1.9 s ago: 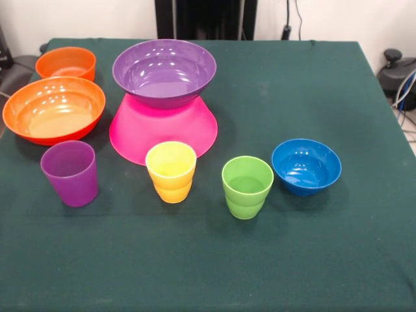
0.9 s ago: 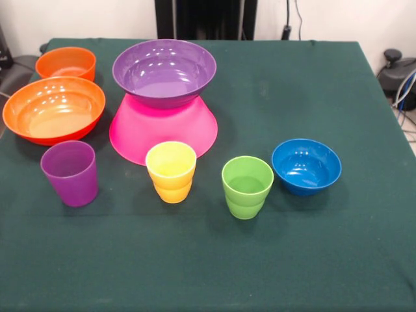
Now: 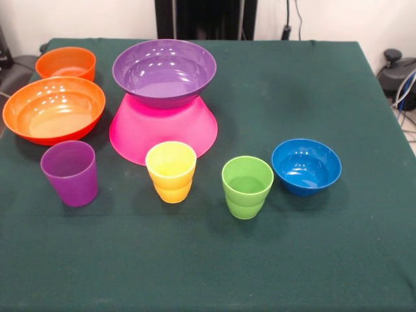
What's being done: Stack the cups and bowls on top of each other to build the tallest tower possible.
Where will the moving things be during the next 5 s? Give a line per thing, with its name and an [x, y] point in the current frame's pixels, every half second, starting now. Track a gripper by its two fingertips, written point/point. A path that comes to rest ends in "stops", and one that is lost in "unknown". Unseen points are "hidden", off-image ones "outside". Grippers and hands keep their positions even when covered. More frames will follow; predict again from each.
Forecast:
green bowl: hidden [313, 2] [311, 5] [299, 10] [282, 66] [320, 97] [305, 88] [300, 91] stops
gripper: outside outside outside outside outside outside outside outside [306, 10]/[306, 10] [275, 47]/[275, 47] [242, 70]/[242, 70]

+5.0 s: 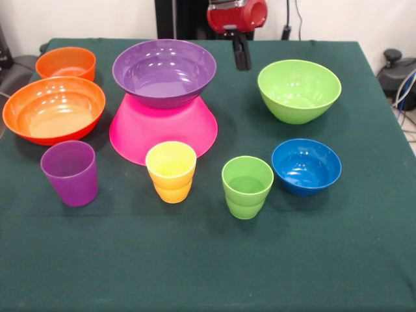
green bowl: [299, 91] [299, 91] [299, 91] [299, 91] [299, 91] [291, 92] [277, 90] [267, 88] stops
gripper: [243, 69]/[243, 69] [250, 75]/[250, 75] [269, 79]/[269, 79] [280, 81]/[280, 81] [284, 81]/[267, 80] [277, 79]/[261, 78] [275, 76]/[259, 75] [275, 74]/[260, 73] [278, 64]/[263, 64] [278, 60]/[263, 60] [259, 62]/[245, 62]

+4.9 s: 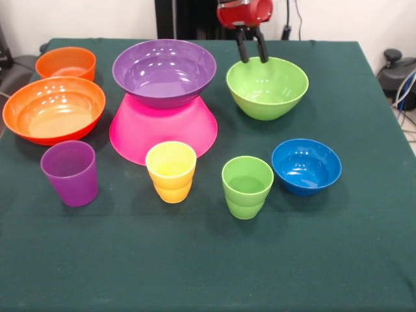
green bowl: [267, 88] [267, 88] [267, 88] [267, 88] [267, 88] [267, 88] [266, 85] [265, 85] [265, 86] [274, 82] [297, 76]
gripper: [261, 62]/[247, 62] [254, 58]/[241, 58] [252, 55]/[239, 54] [243, 58]/[231, 56] [238, 64]/[226, 62] [243, 66]/[230, 64] [243, 66]/[231, 64] [237, 66]/[237, 66] [237, 65]/[237, 65] [243, 60]/[243, 60] [265, 55]/[265, 55]

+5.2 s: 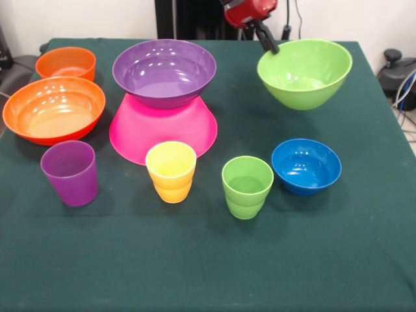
green bowl: [305, 73] [326, 61] [332, 34] [330, 10] [311, 14] [259, 25] [210, 10] [211, 6] [198, 1] hidden [148, 2]
gripper: [272, 54]/[272, 54] [291, 44]/[291, 44] [292, 18]/[292, 18] outside outside outside outside outside outside outside outside

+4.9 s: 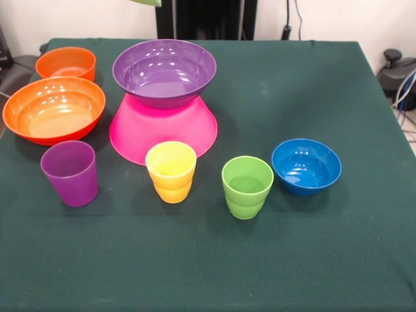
green bowl: [148, 2] hidden hidden hidden [96, 6] [109, 10] [116, 11] [115, 11] [112, 9] [115, 9] [122, 12]

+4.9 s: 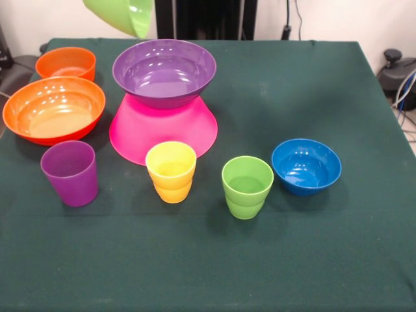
green bowl: [121, 10] [126, 21] [127, 30] [123, 34] [123, 37] [123, 38] [126, 40] [129, 37] [131, 34] stops

